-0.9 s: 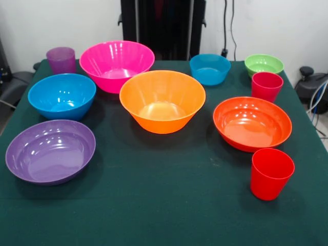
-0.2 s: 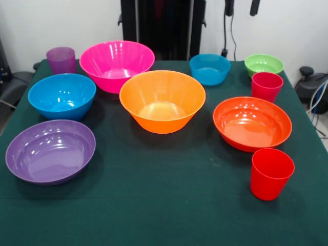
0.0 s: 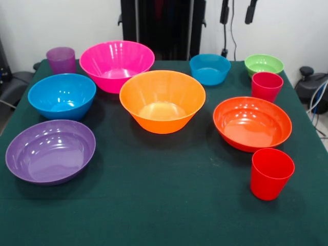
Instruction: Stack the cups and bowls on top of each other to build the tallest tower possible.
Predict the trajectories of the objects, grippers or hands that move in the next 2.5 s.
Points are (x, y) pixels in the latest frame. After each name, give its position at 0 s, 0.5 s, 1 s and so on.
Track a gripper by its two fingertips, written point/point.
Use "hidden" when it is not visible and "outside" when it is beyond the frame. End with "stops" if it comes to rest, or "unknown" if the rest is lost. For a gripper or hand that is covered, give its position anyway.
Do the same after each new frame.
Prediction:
gripper: (249, 21)/(231, 21) (231, 39)/(213, 39) (211, 57)/(192, 56) (201, 82)/(182, 80) (205, 92)/(186, 90) (208, 93)/(189, 91)

